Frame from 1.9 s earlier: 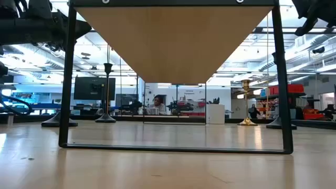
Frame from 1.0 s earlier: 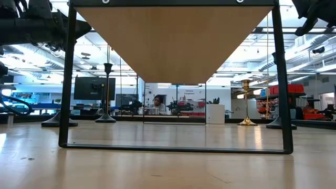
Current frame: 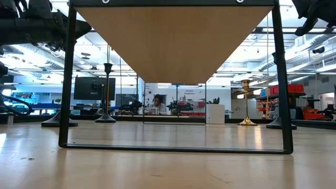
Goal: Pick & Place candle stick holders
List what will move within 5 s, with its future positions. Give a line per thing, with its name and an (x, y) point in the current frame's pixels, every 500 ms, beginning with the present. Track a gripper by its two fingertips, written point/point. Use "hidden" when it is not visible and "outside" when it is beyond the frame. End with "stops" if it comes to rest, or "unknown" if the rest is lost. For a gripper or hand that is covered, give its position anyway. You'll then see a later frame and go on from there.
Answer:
gold candlestick holder: (247, 103) (247, 103) (247, 103) (247, 103) (247, 103) (247, 103) (247, 103) (247, 103) (247, 103) (247, 103) (254, 103)
robot's right gripper: outside outside/(290, 3) (272, 13)/(274, 14) (247, 41)/(250, 42) (233, 59)/(239, 61) (237, 72)/(247, 75) (242, 78)/(251, 78) (239, 85)/(248, 85) (240, 92)/(249, 90) (241, 92)/(245, 91) (241, 91)/(244, 91)

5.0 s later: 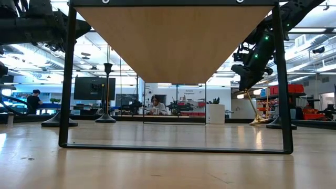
gold candlestick holder: (254, 103) (244, 77) hidden hidden hidden hidden hidden hidden hidden hidden hidden
robot's right gripper: (241, 91)/(244, 91) (236, 63)/(239, 64) (218, 19)/(220, 22) (182, 20)/(184, 23) (172, 28)/(174, 30) (171, 35)/(173, 37) (170, 35)/(172, 37) (170, 35)/(172, 38) (170, 35)/(172, 38) (170, 35)/(173, 39) (169, 32)/(173, 38)

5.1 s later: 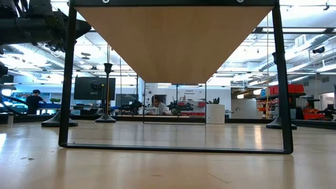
robot's right gripper: (169, 31)/(173, 36) (173, 32)/(176, 36) (176, 28)/(179, 33) (175, 27)/(178, 32) (175, 26)/(179, 33) (186, 29)/(191, 35) (230, 26)/(233, 32) outside/(278, 11) outside outside outside

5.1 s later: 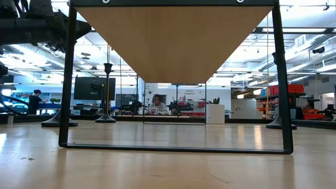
gold candlestick holder: hidden hidden hidden (151, 113) (113, 113) (102, 113) stops
robot's left gripper: (95, 35)/(95, 34) (95, 35)/(95, 34) (95, 35)/(95, 34) (95, 35)/(95, 34) (95, 35)/(95, 34) (94, 39)/(94, 38) (89, 50)/(90, 49) (83, 62)/(90, 60) (91, 77)/(99, 75) (103, 84)/(111, 83) (109, 90)/(116, 91)
robot's right gripper: outside outside outside outside outside (325, 78)/(325, 78) (309, 75)/(309, 75) (304, 71)/(304, 71) (301, 69)/(301, 69) stops

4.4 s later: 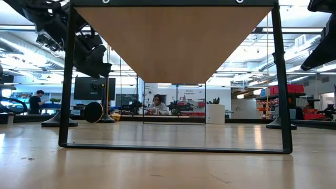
black candlestick holder: (106, 93) (106, 93) (107, 93) (108, 89) (110, 70) (110, 48) hidden hidden hidden hidden hidden
robot's left gripper: (102, 83)/(109, 82) (109, 88)/(116, 88) (114, 90)/(116, 90) (116, 88)/(116, 88) (115, 65)/(115, 65) (120, 18)/(120, 18) outside outside outside outside outside
robot's right gripper: (302, 69)/(302, 69) (301, 68)/(301, 68) (301, 68)/(301, 68) (301, 68)/(301, 68) (301, 68)/(301, 68) (296, 65)/(296, 65) stops

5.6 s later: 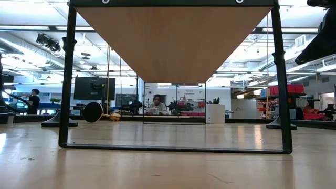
robot's left gripper: outside outside outside outside (131, 15)/(133, 10) (108, 54)/(116, 52) (105, 84)/(114, 84) (103, 103)/(111, 103) (104, 107)/(112, 107) stops
robot's right gripper: (296, 63)/(296, 63) (296, 63)/(296, 63) (296, 63)/(296, 63) (296, 62)/(296, 62) (295, 62)/(295, 62) (293, 58)/(293, 58) stops

